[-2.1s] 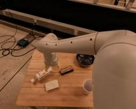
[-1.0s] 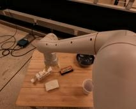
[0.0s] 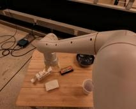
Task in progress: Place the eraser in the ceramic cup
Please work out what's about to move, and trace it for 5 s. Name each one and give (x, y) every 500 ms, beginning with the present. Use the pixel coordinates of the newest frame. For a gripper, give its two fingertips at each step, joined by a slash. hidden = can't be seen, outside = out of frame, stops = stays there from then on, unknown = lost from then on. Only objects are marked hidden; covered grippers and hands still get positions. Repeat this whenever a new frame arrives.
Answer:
robot's right gripper: (47, 71)/(60, 70) (47, 71)/(60, 70) (47, 71)/(60, 70) (51, 70)/(64, 69) (59, 68)/(70, 68) (62, 68)/(72, 69) (64, 68)/(73, 70) (63, 67)/(72, 72) (63, 67)/(72, 72) (63, 67)/(72, 72) (62, 67)/(71, 71)

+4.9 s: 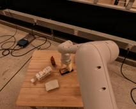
black and orange eraser: (67, 70) (66, 70) (66, 71) (65, 71) (64, 70) (64, 68) (65, 67) (68, 67) (73, 68) (79, 72) (84, 76)
robot's right gripper: (62, 67)/(71, 71) (60, 66)/(69, 71) (61, 69)/(71, 73) (64, 69)/(68, 71) (66, 69)/(67, 70) (66, 68)/(67, 68) (67, 66)/(67, 66) (69, 66)/(70, 66) (75, 66)/(76, 66) (80, 69)/(81, 69) (87, 74)/(89, 75)

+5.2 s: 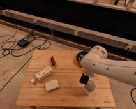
black and orange eraser: (85, 77) (85, 78) (85, 78) (86, 78) (88, 79) (91, 80) (91, 81) (90, 82) (89, 83) (87, 88) (87, 88)
robot's right gripper: (88, 75)/(89, 75) (88, 75)/(89, 75) (87, 76)/(88, 77) (90, 76)/(91, 76) (94, 77)/(95, 78) (95, 79)/(96, 80) (94, 80)/(97, 81) (89, 78)/(100, 84) (86, 78)/(100, 86) (86, 78)/(100, 86) (84, 77)/(98, 85)

